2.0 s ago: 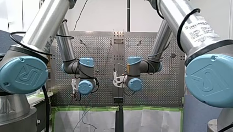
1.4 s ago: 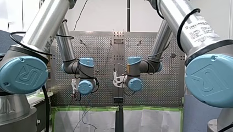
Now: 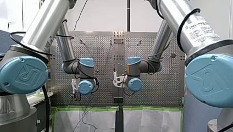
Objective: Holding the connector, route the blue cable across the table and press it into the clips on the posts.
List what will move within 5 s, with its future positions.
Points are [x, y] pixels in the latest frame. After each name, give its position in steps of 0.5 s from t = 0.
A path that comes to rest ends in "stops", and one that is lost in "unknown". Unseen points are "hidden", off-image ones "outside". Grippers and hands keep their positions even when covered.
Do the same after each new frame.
thin blue cable with connector: [87, 111] [87, 111] [87, 111] [87, 111] [87, 111] [87, 111] [87, 111] [86, 111] [86, 109] [86, 105] [85, 102]
robot's left gripper: [95, 80] [95, 80] [95, 80] [95, 80] [95, 80] [95, 80] [94, 81] [92, 83] [93, 81] [91, 71] [86, 63]
robot's right gripper: [124, 79] [124, 79] [124, 79] [124, 79] [124, 79] [125, 79] [124, 79] [123, 90] [121, 87] [114, 70] [112, 61]

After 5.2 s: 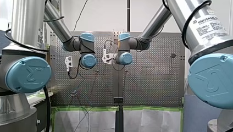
thin blue cable with connector: [85, 101] [84, 98] [84, 96] [83, 94] [82, 93] [81, 92] [80, 91] [80, 90] stops
robot's left gripper: [84, 60] [81, 52] [79, 48] [77, 45] [77, 47] [75, 45] [74, 44] [74, 42] [74, 42] [74, 41] [74, 44]
robot's right gripper: [111, 60] [107, 56] [105, 50] [102, 49] [100, 44] [100, 47] [97, 45] [97, 44] [98, 43] [99, 44] [101, 43]

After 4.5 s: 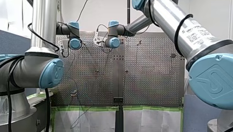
thin blue cable with connector: [78, 89] [78, 89] [79, 89] [80, 89] [82, 89] [84, 89] stops
robot's left gripper: [74, 41] [74, 44] [73, 47] [74, 50] [75, 50] [75, 45] [79, 39] [85, 38] [87, 40] [87, 39] [89, 39]

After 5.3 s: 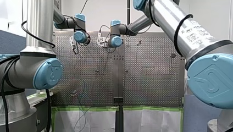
thin blue cable with connector: [84, 88] [84, 88] [80, 88] [82, 86] [83, 85] [83, 84] [83, 82] [83, 80] [84, 78] stops
robot's left gripper: [88, 39] [86, 40] [86, 46] [87, 55] [88, 62] [88, 69] [89, 71] [89, 70] stops
robot's right gripper: [104, 45] [104, 45] [104, 49] [106, 57] [109, 64] [109, 67] [109, 72] [111, 71] [113, 70] [115, 70] [117, 70]

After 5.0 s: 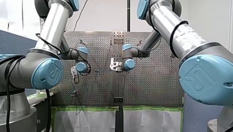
robot's left gripper: [89, 69] [89, 70] [90, 68] [96, 66] [102, 67] [102, 70] [103, 69] [103, 71] [103, 77] [105, 76] [104, 72]

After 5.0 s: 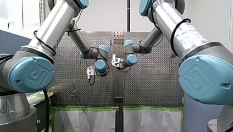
thin blue cable with connector: [88, 78] [89, 75] [89, 72] [90, 68] [91, 68] stops
robot's left gripper: [104, 72] [103, 64] [103, 54] [103, 43] [104, 43] [104, 42] [104, 42] [105, 44] [105, 42] [105, 41] [104, 43]
robot's right gripper: [118, 67] [119, 58] [121, 52] [123, 42] [123, 41] [123, 40] [123, 42] [123, 42] [123, 40] [125, 40] [128, 41]

